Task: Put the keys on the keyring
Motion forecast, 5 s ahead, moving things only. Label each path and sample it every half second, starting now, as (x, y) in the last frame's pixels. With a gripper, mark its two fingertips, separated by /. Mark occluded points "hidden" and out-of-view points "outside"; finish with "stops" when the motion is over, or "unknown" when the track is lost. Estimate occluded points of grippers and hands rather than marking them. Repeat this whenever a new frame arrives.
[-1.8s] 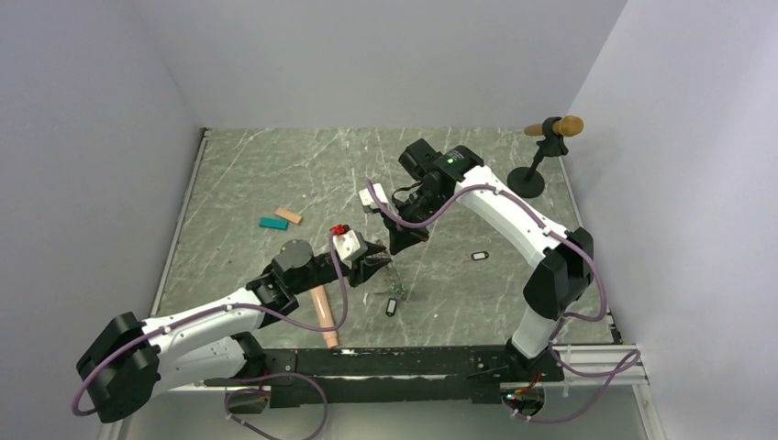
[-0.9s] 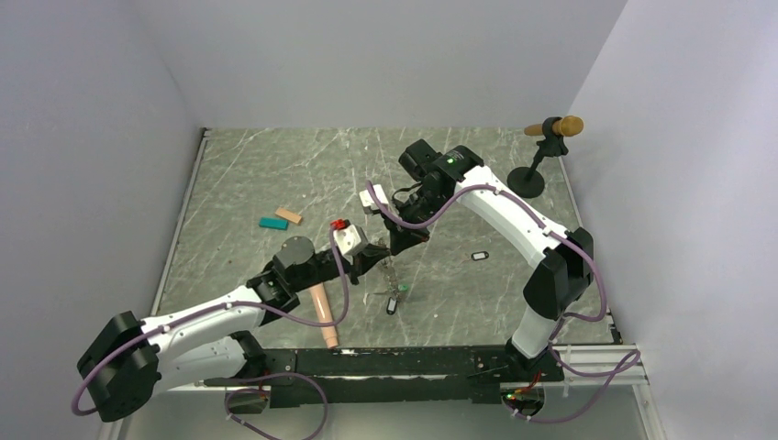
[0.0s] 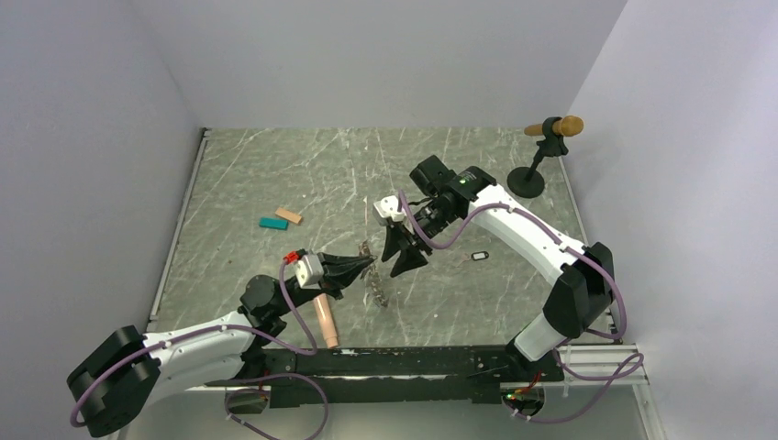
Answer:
metal keyring with hanging keys: (372, 275) (375, 279) (376, 280) (375, 280) (366, 292) (364, 293) (357, 262) (351, 245) (353, 254) stops
robot's left gripper: (373, 257)/(373, 257) (375, 261)/(375, 261) (376, 260)/(376, 260) (377, 260)/(377, 260) (367, 276)/(367, 276) (368, 284)/(368, 284) (354, 231)/(354, 231) (347, 228)/(347, 228) stops
robot's right gripper: (390, 275)/(383, 262) (385, 269)/(379, 260) (382, 268)/(379, 262) (382, 269)/(378, 262) (402, 278)/(390, 258) (408, 286)/(394, 265) (445, 234)/(449, 215) (463, 228)/(474, 211) (471, 232)/(484, 218) (481, 233)/(494, 227) (475, 255)/(483, 239)

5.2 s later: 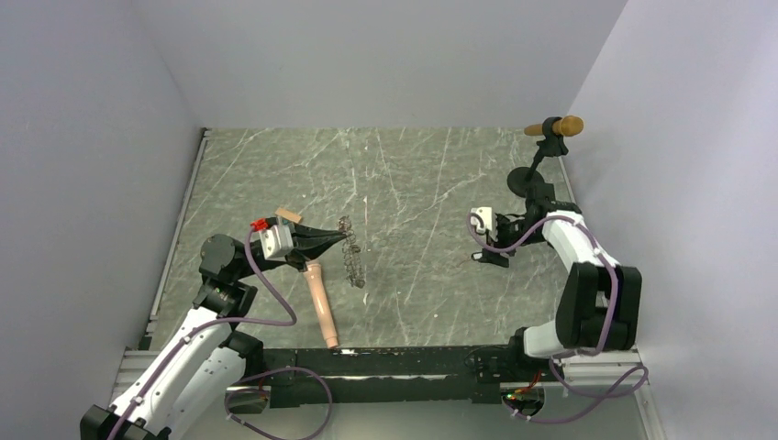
metal keyring with hanging keys: (351, 253) (349, 258) (345, 254) (350, 254) (351, 258) (347, 255) (348, 255) (356, 260) (377, 276) stops
key with black tag: (479, 255) hidden hidden hidden hidden hidden (472, 258) (436, 237) (408, 258) (404, 257) (398, 258)
robot's left gripper: (345, 233)/(345, 233) (345, 234)/(345, 234) (345, 234)/(345, 234) (345, 235)/(345, 235) (345, 235)/(345, 235) (345, 235)/(345, 235) (345, 235)/(345, 235) (350, 237)/(350, 237) (372, 254)/(372, 254) (382, 252)/(382, 252) (383, 251)/(383, 251)
robot's right gripper: (479, 261)/(479, 236) (475, 266)/(473, 251) (472, 263)/(471, 253) (471, 264)/(470, 256) (471, 262)/(470, 256) (471, 261)/(470, 259) (469, 257)/(469, 257) (438, 227)/(438, 227) (412, 248)/(412, 248) (408, 251)/(408, 251) (402, 250)/(402, 250)

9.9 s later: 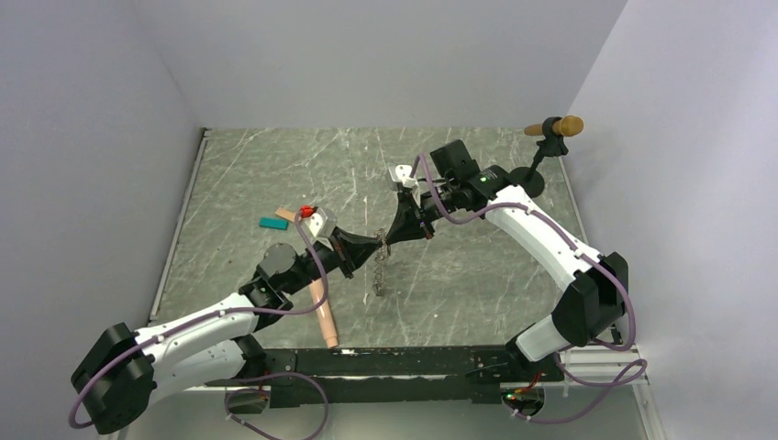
metal keyring with hanging keys: (381, 263) (383, 266) (382, 266) (374, 261) (376, 263) (386, 271) (383, 271) (383, 265) (385, 270) (395, 272) (397, 273)
key with black tag: (388, 250) (389, 252) (386, 253) (380, 253) (382, 255) (390, 259) (389, 261) (390, 261) (390, 261) (401, 262) (405, 263)
robot's left gripper: (381, 241)/(381, 241) (381, 241)/(381, 241) (377, 238)/(377, 238) (373, 236)/(373, 236) (377, 241)/(377, 241) (385, 249)/(385, 249) (384, 248)/(384, 248) (384, 245)/(384, 245) (385, 247)/(385, 247) (377, 223)/(387, 247) (392, 244)/(396, 257)
robot's right gripper: (385, 242)/(385, 242) (384, 243)/(384, 243) (381, 247)/(381, 247) (384, 259)/(381, 253) (395, 247)/(392, 239) (390, 244)/(389, 239) (389, 249)/(387, 244) (388, 252)/(386, 248) (387, 250)/(387, 250) (397, 253)/(397, 253) (401, 252)/(401, 252)

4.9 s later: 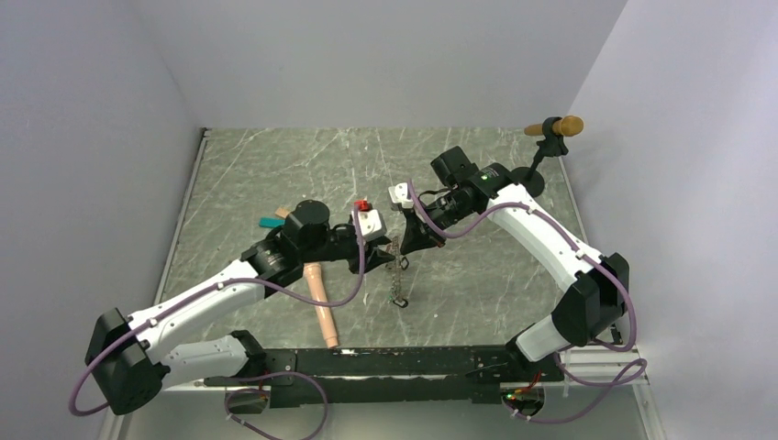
robot's left gripper: (391, 242)/(395, 257) (397, 250)/(398, 252) (394, 250)/(394, 250) (391, 243)/(391, 243) (391, 237)/(391, 237) (389, 238)/(391, 241) (392, 229)/(397, 242) (398, 240)/(402, 251) (403, 251)/(403, 252) (397, 252)/(397, 252) (398, 242)/(398, 242)

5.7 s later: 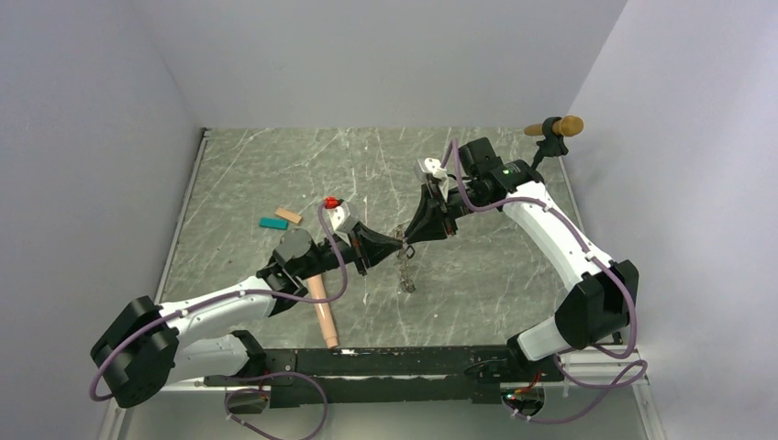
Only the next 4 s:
robot's left gripper: (402, 243)/(402, 243) (402, 243)/(402, 243) (387, 236)/(394, 252) (401, 239)/(404, 252) (404, 248)/(404, 248) (397, 249)/(397, 249) (397, 236)/(397, 236) stops

